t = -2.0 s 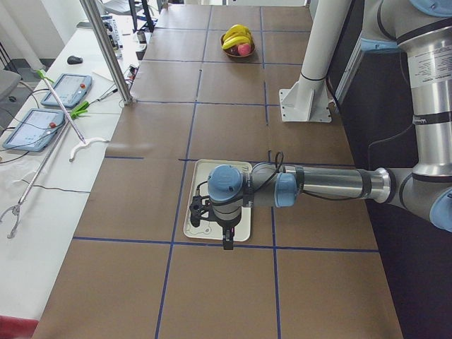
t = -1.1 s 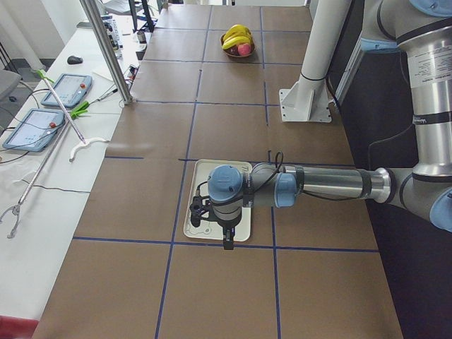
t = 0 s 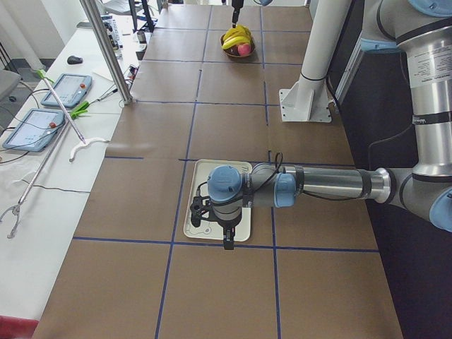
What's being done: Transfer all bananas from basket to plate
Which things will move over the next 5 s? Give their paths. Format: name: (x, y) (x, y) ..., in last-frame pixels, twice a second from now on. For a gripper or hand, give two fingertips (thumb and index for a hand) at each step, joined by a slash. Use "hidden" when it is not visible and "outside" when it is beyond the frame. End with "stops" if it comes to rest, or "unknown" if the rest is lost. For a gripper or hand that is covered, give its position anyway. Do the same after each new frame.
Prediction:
yellow banana: (235, 31) (235, 31) (234, 30) (232, 28) (228, 34) (223, 44) (222, 53) (226, 63) (231, 72) (236, 77) (242, 79)
robot's left gripper: (231, 244)/(232, 218) (231, 244)/(232, 218) (231, 244)/(232, 218) (230, 241)/(232, 216) (220, 218)/(225, 195) (202, 181)/(208, 159) (205, 156)/(210, 136) (216, 128)/(214, 109) (227, 102)/(220, 85) (234, 88)/(225, 73) (239, 87)/(229, 72)
robot's right gripper: (234, 26)/(236, 20) (236, 31)/(238, 25) (236, 31)/(237, 28) (235, 27)/(235, 25) (228, 28)/(228, 26) (224, 37)/(224, 36) (223, 53)/(223, 52) (226, 61)/(227, 61) (234, 68)/(234, 69) (243, 73)/(243, 74) (249, 75)/(249, 76)

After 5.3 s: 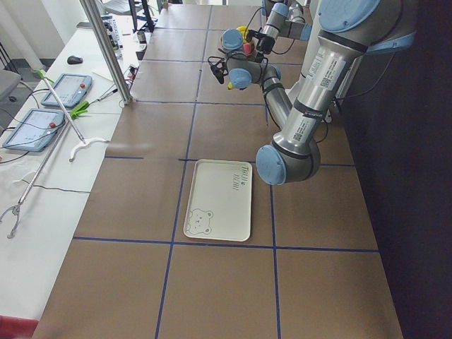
yellow banana: (246, 81) (246, 81) (246, 82) (241, 88) (232, 109) (225, 141) (218, 175) (214, 202) (214, 222) (214, 225) (215, 226)
robot's left gripper: (241, 88)/(232, 74) (241, 87)/(235, 77) (240, 85)/(237, 80) (235, 90)/(232, 86) (222, 109)/(218, 104) (216, 146)/(213, 141) (209, 181)/(207, 175) (204, 211)/(202, 205) (205, 227)/(204, 220) (201, 232)/(200, 218) (196, 219)/(198, 197)
robot's right gripper: (250, 75)/(250, 76) (250, 75)/(250, 76) (251, 73)/(251, 75) (249, 68)/(249, 71) (235, 62)/(236, 61) (232, 50)/(230, 45) (231, 32)/(227, 27) (231, 28)/(227, 23) stops

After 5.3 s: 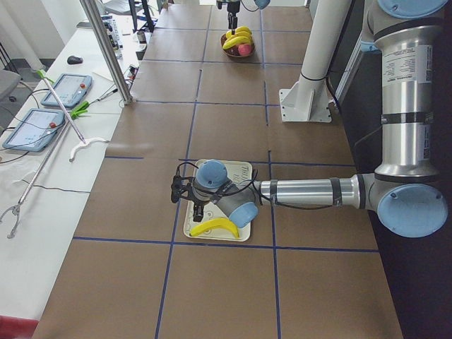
yellow banana: (237, 42) (237, 42) (237, 42) (237, 42) (236, 41) (235, 38) (233, 47) (230, 57) (228, 66) (232, 73) (237, 79)
hand on the left: outside outside outside outside outside outside outside outside (37, 37)/(33, 42) (33, 38)/(29, 43) (28, 37)/(23, 42)
robot's left gripper: (196, 215)/(198, 193) (197, 215)/(198, 193) (197, 216)/(198, 193) (197, 216)/(198, 194) (197, 215)/(198, 193) (198, 205)/(201, 183) (203, 178)/(207, 157) (207, 141)/(207, 121) (218, 104)/(214, 86) (224, 90)/(219, 72) (227, 90)/(222, 73)
robot's right gripper: (233, 34)/(230, 28) (241, 41)/(238, 34) (243, 42)/(240, 36) (242, 42)/(240, 38) (242, 41)/(240, 38) (240, 37)/(238, 35) (233, 38)/(232, 37) (230, 50)/(229, 51) (232, 63)/(231, 64) (238, 74)/(237, 75) (240, 77)/(239, 78)

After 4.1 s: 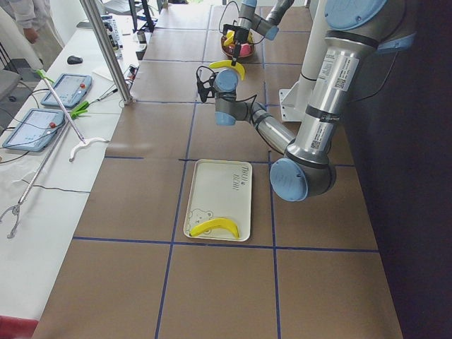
yellow banana: (227, 67) (233, 74) (237, 79) (238, 80) (239, 81) (240, 82) (241, 83) (241, 83) (241, 83) (239, 87) (235, 108)
hand on the left: (37, 37)/(33, 42) (33, 38)/(29, 43) (26, 37)/(22, 42) (16, 33)/(13, 38) (17, 34)/(13, 39) (19, 34)/(15, 39) (20, 34)/(15, 39) (20, 33)/(15, 38) (20, 32)/(15, 37) (25, 33)/(21, 39) (28, 35)/(24, 40)
robot's left gripper: (219, 101)/(215, 83) (225, 89)/(219, 72) (227, 90)/(222, 73) (228, 90)/(222, 73) (228, 90)/(222, 73) (228, 89)/(223, 76) (228, 88)/(224, 77) (229, 88)/(225, 76) (228, 86)/(226, 80) (228, 89)/(226, 83) (223, 109)/(220, 103)
robot's right gripper: (232, 64)/(232, 65) (238, 75)/(238, 76) (240, 77)/(239, 78) (241, 79)/(240, 80) (244, 81)/(243, 82) (244, 81)/(244, 82) (244, 81)/(244, 82) (244, 81)/(244, 82) (244, 81)/(244, 82) (244, 75)/(242, 77) (239, 60)/(239, 60)

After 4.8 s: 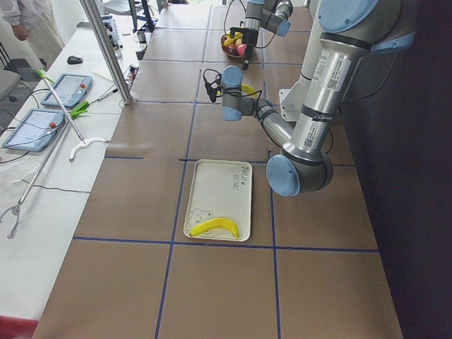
yellow banana: (237, 90) (233, 126) (229, 162) (224, 188) (218, 204) (215, 207) (212, 210) stops
hand on the left: (28, 35)/(24, 40) (28, 35)/(24, 40) (28, 35)/(24, 40) (28, 35)/(24, 40) (27, 33)/(23, 38) (27, 30)/(23, 35) (28, 27)/(24, 32) (30, 26)/(27, 31) (38, 30)/(36, 35) (46, 34)/(44, 39) (44, 26)/(42, 32)
robot's left gripper: (227, 96)/(224, 90) (219, 128)/(216, 122) (217, 163)/(213, 158) (217, 200)/(214, 194) (207, 212)/(203, 206) (199, 213)/(192, 200) (199, 191)/(191, 171) (206, 171)/(200, 151) (208, 168)/(203, 148) stops
robot's right gripper: (244, 67)/(243, 69) (233, 53)/(234, 52) (230, 47)/(230, 42) (235, 37)/(233, 31) (236, 36)/(233, 30) (236, 36)/(233, 30) (237, 34)/(234, 28) (243, 28)/(239, 21) stops

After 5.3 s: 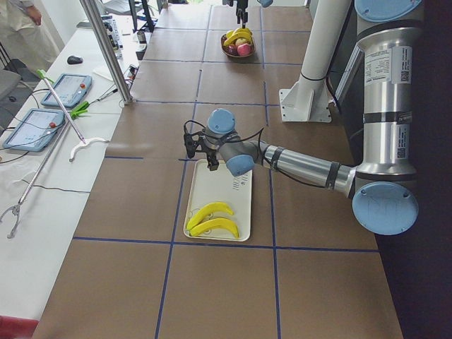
yellow banana: (238, 36) (238, 36) (238, 37) (236, 33) (233, 29) (230, 25) (222, 22) (214, 32) (214, 48) (218, 63) (226, 73)
hand on the left: (40, 18)/(39, 25) (46, 17)/(47, 22) (51, 16)/(56, 20) (42, 17)/(46, 21) (28, 18)/(31, 24) (15, 20)/(16, 26) (21, 22)/(23, 27) outside outside outside outside
hand on the right: outside outside outside outside outside (78, 24)/(87, 21) (61, 8)/(68, 6) outside outside outside outside
robot's left gripper: (210, 166)/(205, 147) (210, 166)/(205, 147) (210, 167)/(205, 147) (210, 167)/(205, 147) (210, 167)/(205, 147) (210, 167)/(206, 147) (211, 163)/(207, 143) (212, 146)/(209, 126) (214, 126)/(209, 108) (217, 107)/(209, 90) (218, 94)/(208, 78)
robot's right gripper: (244, 27)/(239, 23) (245, 29)/(240, 25) (246, 32)/(242, 28) (245, 33)/(242, 31) (243, 32)/(241, 31) (237, 23)/(235, 21) (229, 20)/(227, 18) (222, 30)/(220, 30) (221, 48)/(220, 47) (228, 65)/(226, 65) (236, 77)/(235, 77)

